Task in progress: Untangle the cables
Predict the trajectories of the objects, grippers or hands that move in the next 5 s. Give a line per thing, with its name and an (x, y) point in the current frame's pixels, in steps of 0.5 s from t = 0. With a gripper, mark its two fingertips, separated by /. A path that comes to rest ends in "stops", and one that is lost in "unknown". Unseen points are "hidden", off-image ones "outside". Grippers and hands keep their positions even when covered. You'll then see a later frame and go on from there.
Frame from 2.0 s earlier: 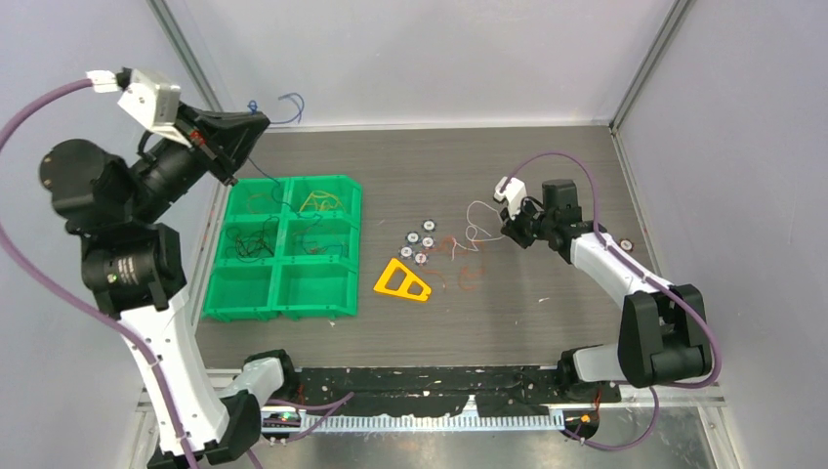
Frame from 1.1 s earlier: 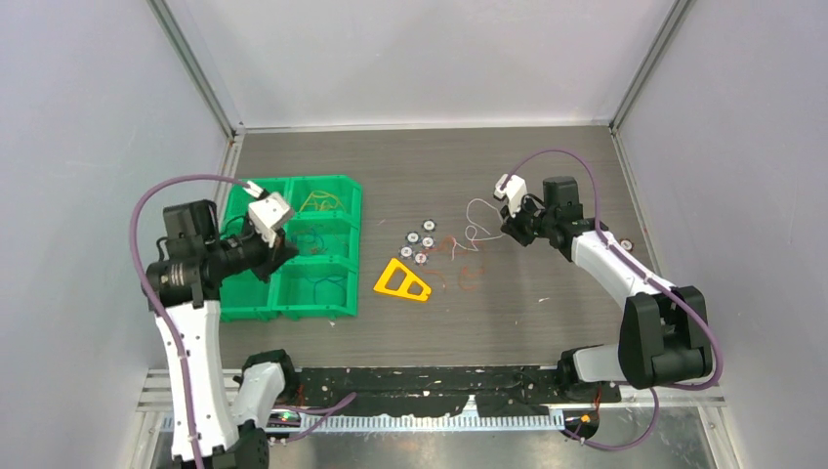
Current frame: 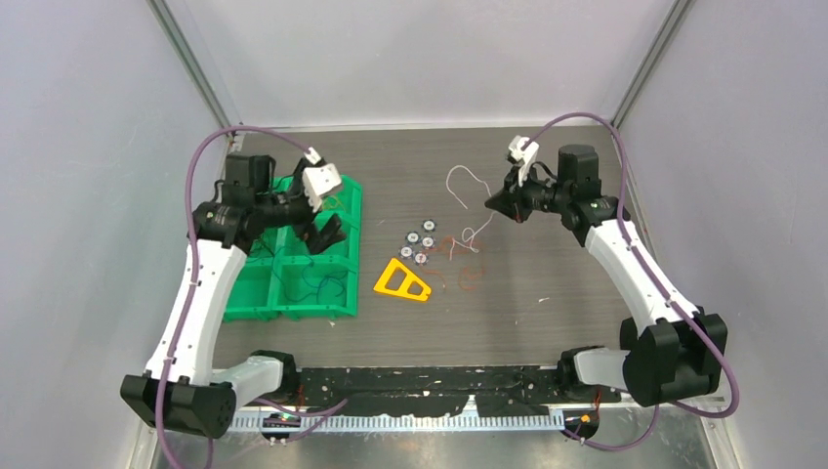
white cable: (470, 211) (452, 177) (453, 162) (440, 148) (425, 131) (392, 89) (355, 53) (307, 98) (260, 196) (251, 241) (249, 255)
orange cable: (452, 264) (462, 267) (465, 265) (433, 236) (432, 215) (440, 217) (455, 229) (462, 224) stops
robot's left gripper: (330, 198)/(348, 236) (435, 182)/(444, 220) (451, 192)/(452, 193) (446, 142)/(447, 143) (439, 115)/(439, 115) (418, 83)/(419, 83) (344, 6)/(345, 7) (314, 74)/(315, 74) (258, 169)/(259, 169) (241, 220)/(242, 220) (237, 233)/(238, 233)
robot's right gripper: (486, 204)/(486, 203) (467, 161)/(467, 160) (472, 146)/(474, 143) (453, 220)/(467, 198) (417, 222)/(432, 200) (430, 201)/(431, 201) (465, 210)/(466, 210) (478, 213)/(479, 213) stops

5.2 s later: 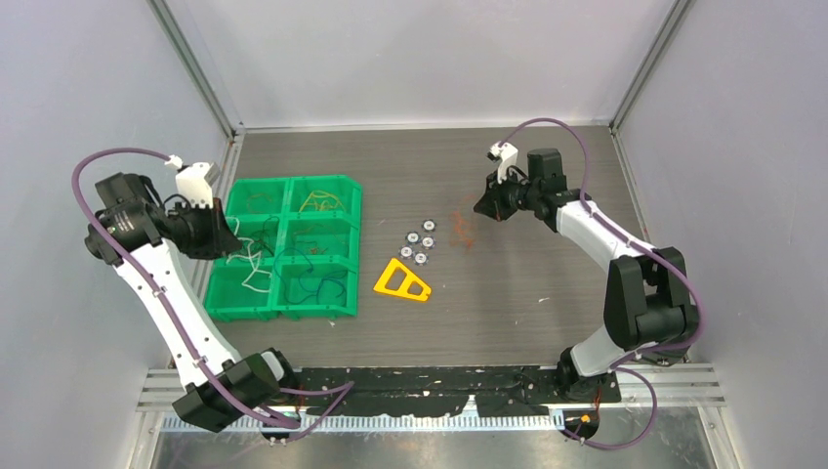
white cable: (248, 260) (247, 273) (248, 284) (247, 291) (241, 290) (239, 279) (234, 270) (227, 275) (243, 282) (259, 281) (252, 286)
robot's left gripper: (239, 243)/(240, 243) (245, 258)/(246, 258) (235, 270)/(235, 270) (220, 284)/(221, 284) (191, 279)/(192, 279) (210, 263)/(211, 263) (212, 233)/(213, 233) (208, 256)/(208, 255) (251, 284)/(252, 283) (271, 284)/(272, 284) (242, 289)/(242, 289)

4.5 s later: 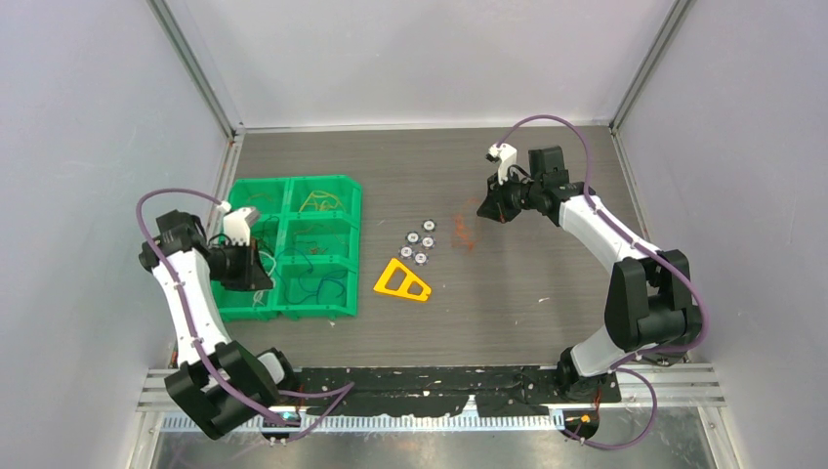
orange cable: (464, 229) (464, 229) (463, 221) (463, 199) (454, 187) (438, 185) (293, 142) (275, 168) (265, 194) (262, 199) (260, 201)
robot's left gripper: (271, 284)/(272, 284) (240, 290)/(240, 289) (214, 277)/(244, 277) (287, 177)/(319, 204) (432, 165)/(445, 203) (434, 188)/(435, 189) (282, 136)/(283, 136) (238, 164)/(239, 164) (250, 190)/(251, 190) (244, 203)/(249, 207) (233, 181)/(258, 207)
robot's right gripper: (479, 213)/(480, 212) (479, 212)/(480, 211) (478, 207)/(478, 207) (470, 169)/(470, 169) (444, 170)/(444, 169) (450, 163)/(451, 162) (464, 184)/(473, 175) stops

